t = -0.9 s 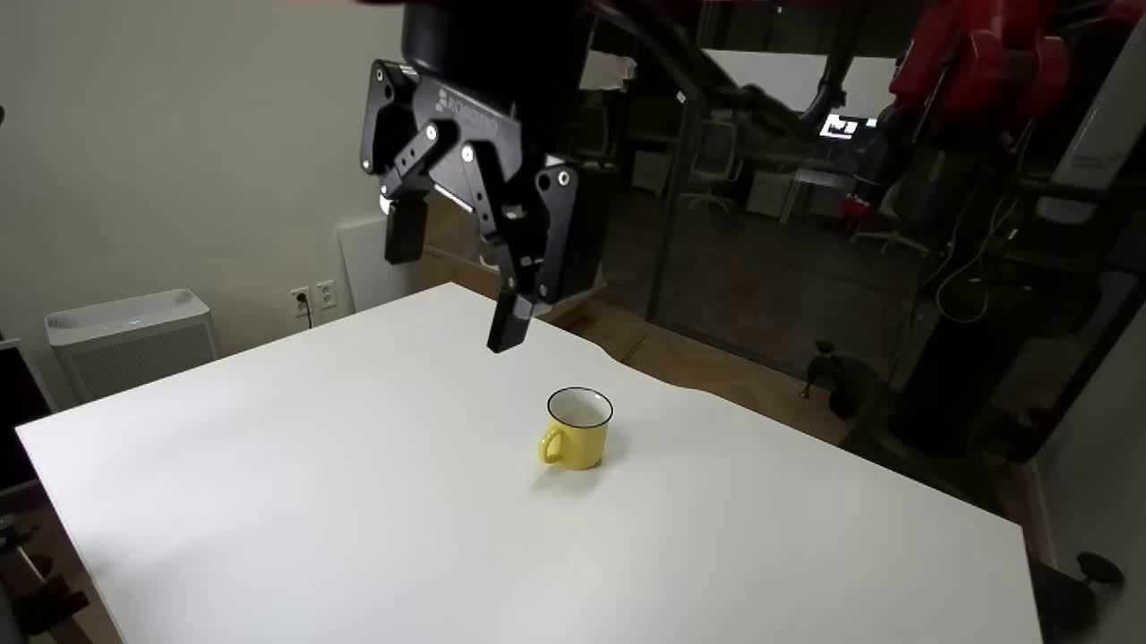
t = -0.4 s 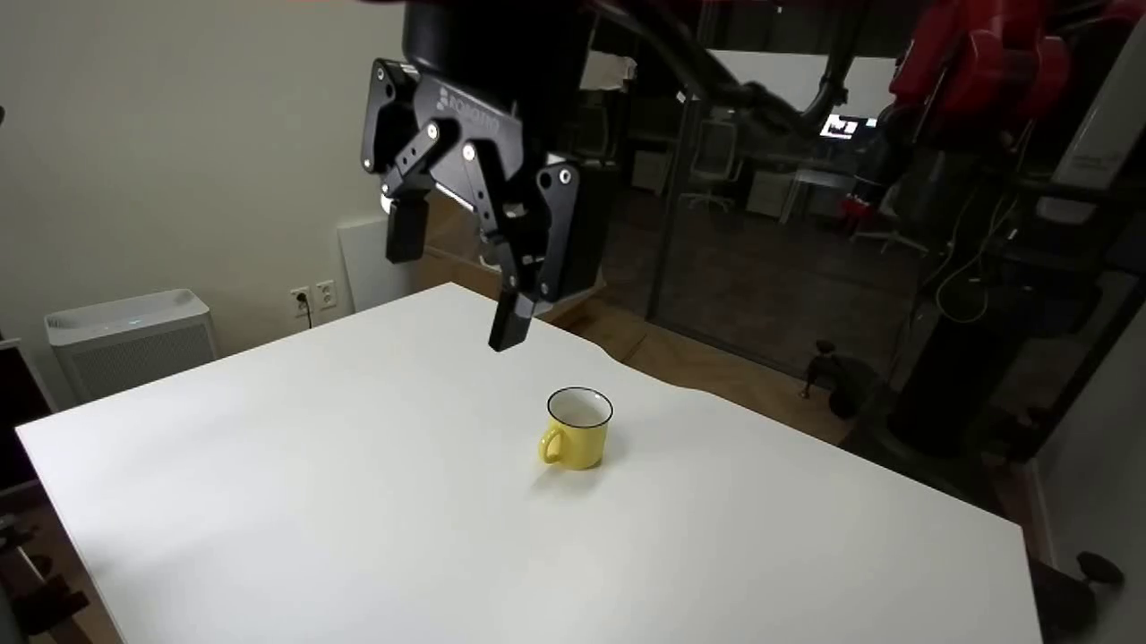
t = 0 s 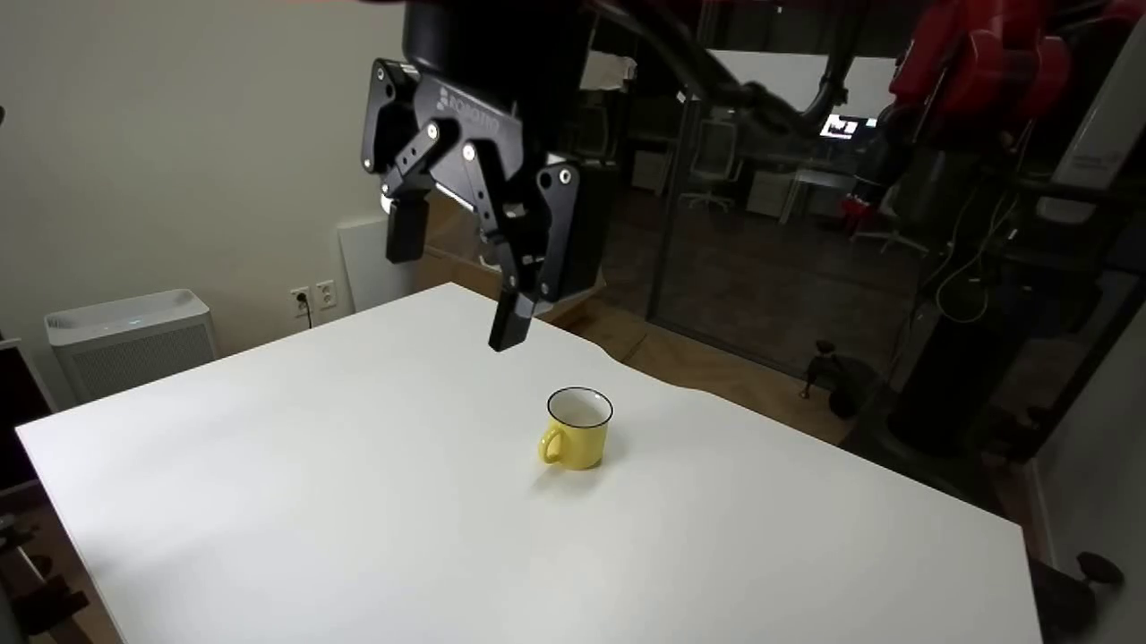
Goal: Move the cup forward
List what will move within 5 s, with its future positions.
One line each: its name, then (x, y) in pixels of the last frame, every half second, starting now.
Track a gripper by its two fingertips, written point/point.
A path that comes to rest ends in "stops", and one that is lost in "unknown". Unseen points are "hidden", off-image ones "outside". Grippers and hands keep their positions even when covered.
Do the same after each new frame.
gripper: (505, 341)/(411, 263) (557, 337)/(463, 269) (665, 391)/(568, 356) (669, 397)/(570, 364) (653, 375)/(567, 360) (608, 355)/(541, 331) (620, 345)/(564, 319) (608, 359)/(557, 332) (576, 391)/(525, 364) (575, 402)/(522, 376) (580, 416)/(525, 392)

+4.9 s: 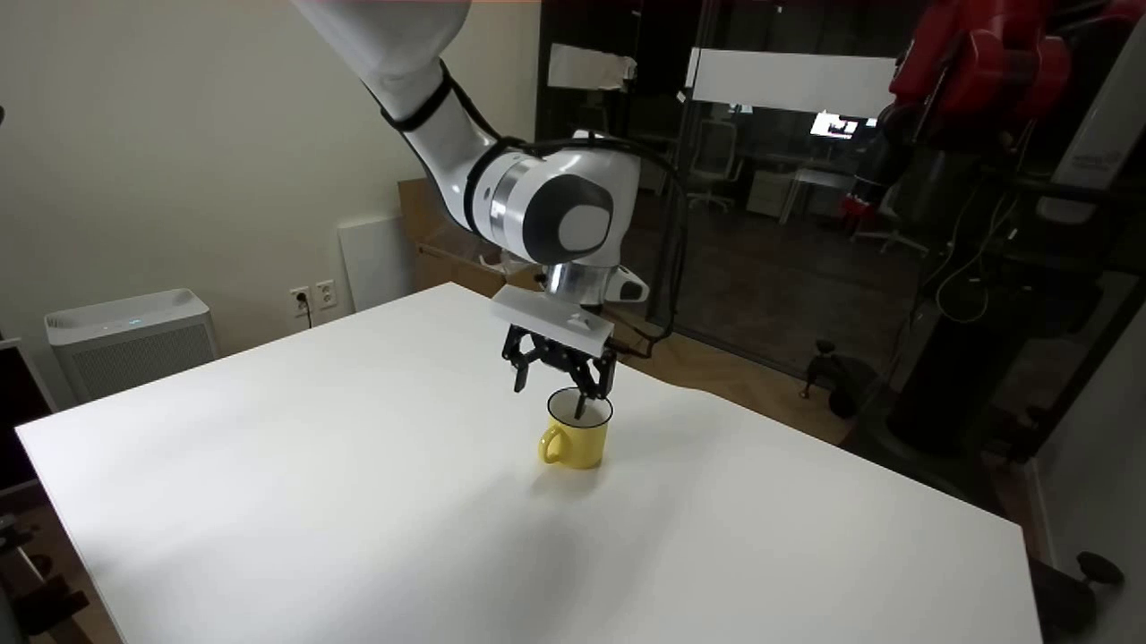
yellow mug: (577, 429) (577, 429) (577, 429) (577, 429) (580, 427) (582, 422) (581, 417) (564, 415) (515, 412) (464, 422) (424, 435)
gripper: (578, 414)/(524, 390) (588, 419)/(532, 397) (590, 415)/(536, 395) (588, 411)/(536, 392) (574, 420)/(548, 409) (560, 413)/(554, 411) (559, 412)/(553, 410) (549, 409)/(544, 407) (491, 405)/(486, 403) (463, 401)/(458, 399) (399, 421)/(394, 418)

